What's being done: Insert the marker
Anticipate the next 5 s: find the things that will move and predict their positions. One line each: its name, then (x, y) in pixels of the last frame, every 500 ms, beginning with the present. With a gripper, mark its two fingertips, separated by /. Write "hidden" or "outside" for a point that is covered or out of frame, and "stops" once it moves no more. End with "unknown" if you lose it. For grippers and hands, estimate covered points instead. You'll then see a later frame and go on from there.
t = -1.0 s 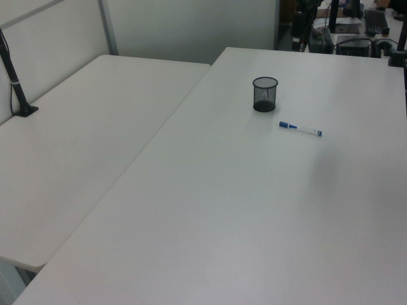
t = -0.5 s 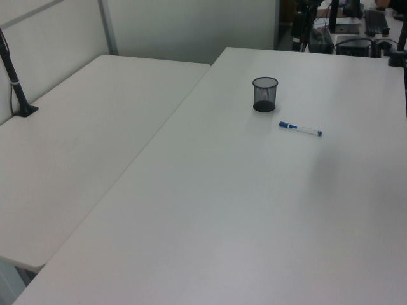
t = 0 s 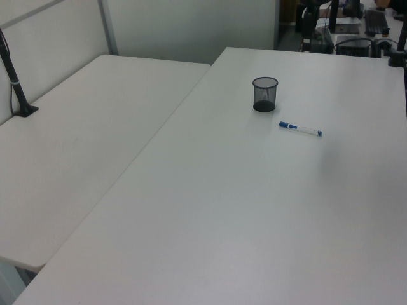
blue and white marker: (300, 129) (300, 129) (300, 129) (300, 129) (294, 121) (278, 79) (263, 54) (257, 68) (259, 79) (263, 90) (263, 90)
gripper: (310, 39)/(306, 50) (313, 60)/(311, 73) (301, 98)/(293, 112) (298, 112)/(289, 123) (288, 125)/(286, 128) (272, 66)/(269, 68) (255, 43)/(253, 45) (253, 58)/(250, 59) (253, 67)/(249, 69) (259, 49)/(245, 57) (282, 30)/(265, 37)

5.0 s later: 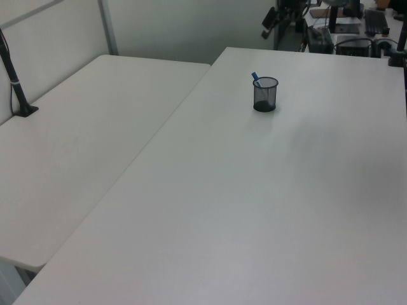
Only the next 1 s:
gripper: (284, 30)/(267, 37) (312, 32)/(294, 40) (301, 36)/(291, 47)

